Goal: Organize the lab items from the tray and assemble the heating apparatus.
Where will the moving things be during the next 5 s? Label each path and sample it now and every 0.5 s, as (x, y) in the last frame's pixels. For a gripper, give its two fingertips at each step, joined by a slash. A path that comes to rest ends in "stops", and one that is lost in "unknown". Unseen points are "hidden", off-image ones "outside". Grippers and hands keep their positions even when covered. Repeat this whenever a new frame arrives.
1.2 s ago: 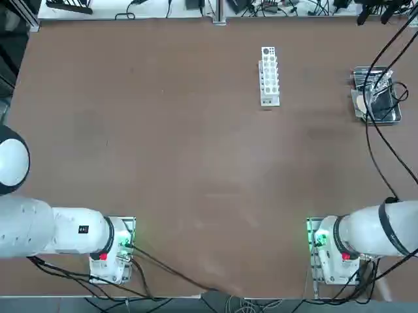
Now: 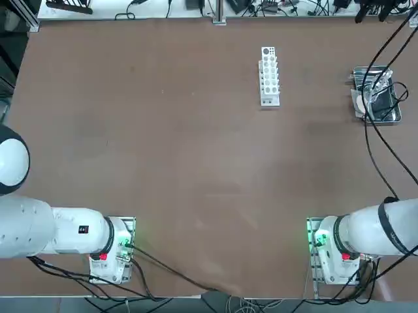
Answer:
right gripper: (358, 22)/(381, 21) (367, 27)/(389, 22) (377, 31)/(397, 24) (386, 36)/(404, 25) (380, 45)/(392, 32) (375, 54)/(379, 38) (368, 64)/(367, 46) (359, 74)/(355, 57) (354, 78)/(352, 61) (351, 82)/(349, 66) (350, 85)/(347, 71)

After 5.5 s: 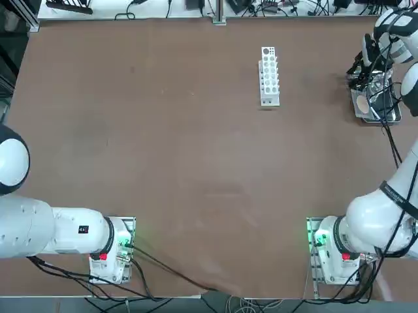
clear glass test tube: (365, 76) (365, 76) (366, 69) (367, 62) (368, 55) (367, 46) (361, 42) (346, 35) (327, 28) (313, 27) (298, 25)
clear glass alcohol lamp: (377, 85) (377, 86) (379, 91) (380, 96) (381, 101) stops
right gripper: (350, 85)/(348, 73) (350, 83)/(348, 76) (351, 74)/(349, 67) (352, 66)/(351, 58) (353, 57)/(352, 49) (351, 48)/(350, 39) (345, 40)/(344, 32) (332, 28)/(332, 20) (319, 17)/(320, 10) (308, 14)/(309, 7) (297, 10)/(298, 5)

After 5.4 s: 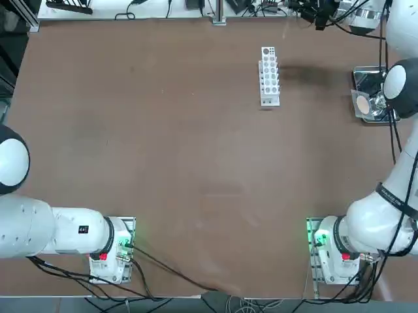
clear glass test tube: (287, 23) (278, 22) (269, 26) (268, 29) (268, 30) (268, 33) (268, 36) (269, 37) (270, 39) (271, 40) (270, 43)
right gripper: (289, 8)/(289, 3) (281, 4)/(282, 1) (273, 10)/(273, 5) (271, 14)/(272, 8) (271, 15)/(272, 9) (270, 19)/(271, 13) (270, 23)/(270, 16) (271, 24)/(272, 17) (272, 26)/(272, 18) (272, 28)/(272, 19) (272, 29)/(273, 18)

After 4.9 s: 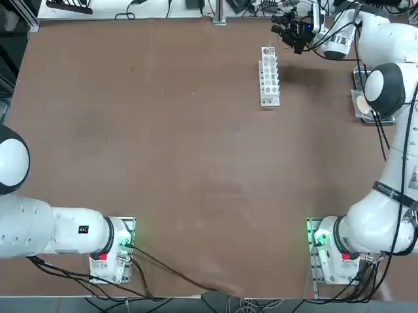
clear glass test tube: (271, 40) (268, 50) stops
right gripper: (272, 29)/(272, 19) (272, 31)/(274, 17) (277, 33)/(278, 17) (299, 30)/(299, 17) (321, 28)/(320, 17) (342, 24)/(342, 17) (366, 21)/(365, 16) (386, 34)/(376, 29) (396, 53)/(383, 48) (395, 60)/(381, 56) (396, 67)/(383, 64)

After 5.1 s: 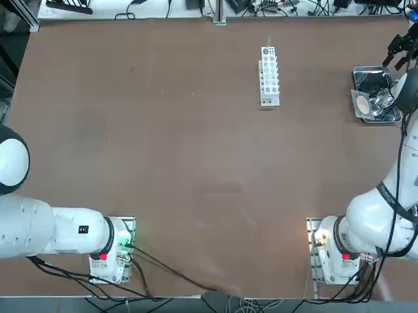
right gripper: (396, 69)/(384, 66) (396, 76)/(383, 72) (398, 80)/(386, 77) (398, 82)/(387, 79) (398, 85)/(387, 82) (398, 87)/(387, 84) (398, 89)/(387, 85) (398, 90)/(387, 87) (398, 92)/(387, 89) (397, 94)/(387, 91) (396, 95)/(387, 92)

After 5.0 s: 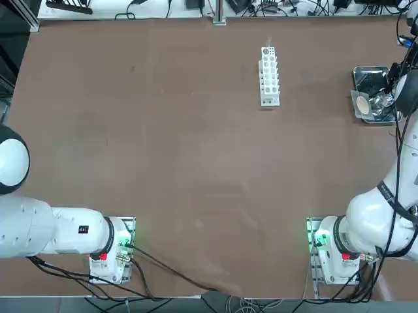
clear glass alcohol lamp: (381, 102) (381, 102) (381, 102) (381, 102) (381, 102) (381, 100) (380, 97) (379, 82) (377, 54) (355, 69) (333, 83)
right gripper: (396, 95)/(387, 92) (395, 96)/(387, 93) (394, 96)/(387, 92) (394, 96)/(387, 92) (393, 94)/(387, 90) (394, 92)/(388, 88) (395, 87)/(390, 83) (392, 72)/(386, 69) (385, 48)/(376, 47) (362, 64)/(353, 62) (340, 80)/(331, 78)

